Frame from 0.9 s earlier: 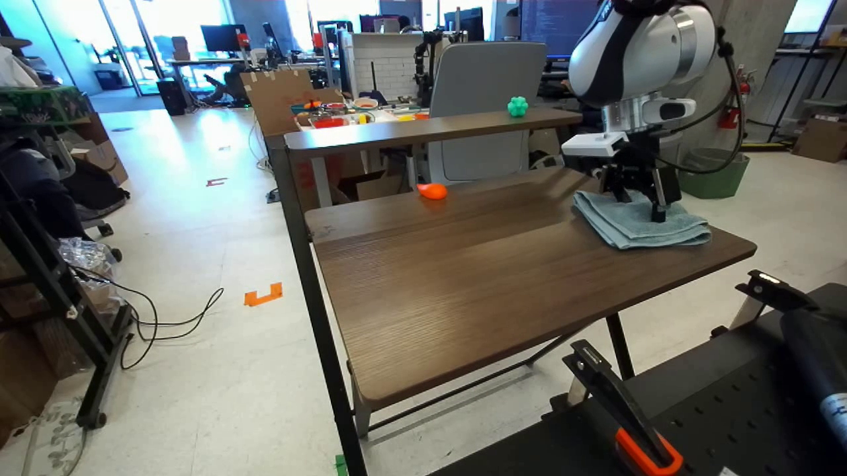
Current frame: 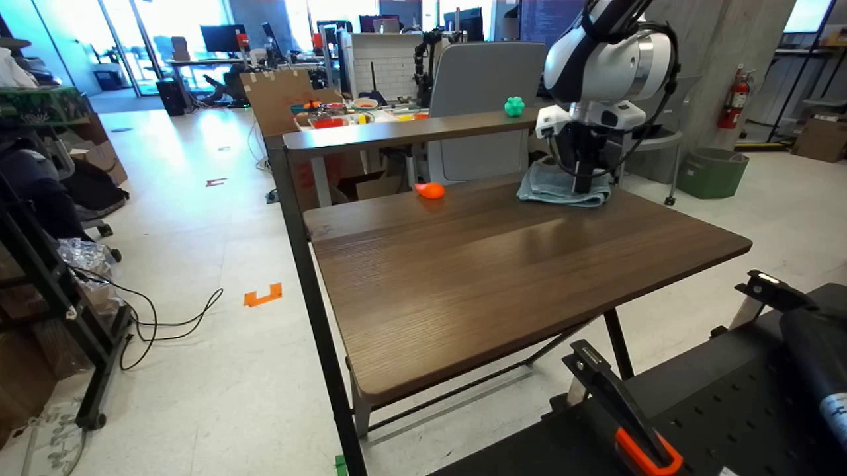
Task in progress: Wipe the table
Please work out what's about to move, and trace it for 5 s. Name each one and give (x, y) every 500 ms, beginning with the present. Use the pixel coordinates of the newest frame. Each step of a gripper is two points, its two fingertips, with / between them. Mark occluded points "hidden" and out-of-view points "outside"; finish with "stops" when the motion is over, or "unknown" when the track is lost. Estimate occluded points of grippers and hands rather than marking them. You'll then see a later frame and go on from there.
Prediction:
light blue folded cloth: (565, 184) (515, 183) (504, 188) (546, 201) (575, 223) (560, 244) (529, 248) (510, 245) (492, 235) (451, 241) (408, 236)
gripper: (576, 206)/(574, 189) (522, 200)/(523, 176) (515, 204)/(510, 179) (564, 212)/(544, 189) (608, 224)/(569, 209) (586, 251)/(540, 243) (549, 256)/(505, 245) (540, 254)/(498, 242) (520, 241)/(487, 224) (478, 254)/(446, 234) (414, 255)/(393, 225)

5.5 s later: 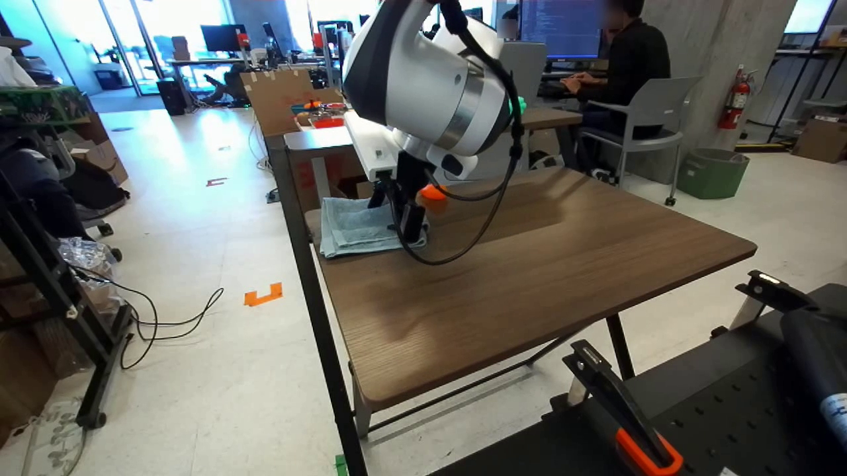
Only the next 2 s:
light blue folded cloth: (372, 226) (398, 241) (457, 259) stops
gripper: (389, 244)/(374, 210) (424, 253)/(397, 224) (536, 259)/(480, 245) (582, 268)/(512, 268) (568, 180)/(499, 169)

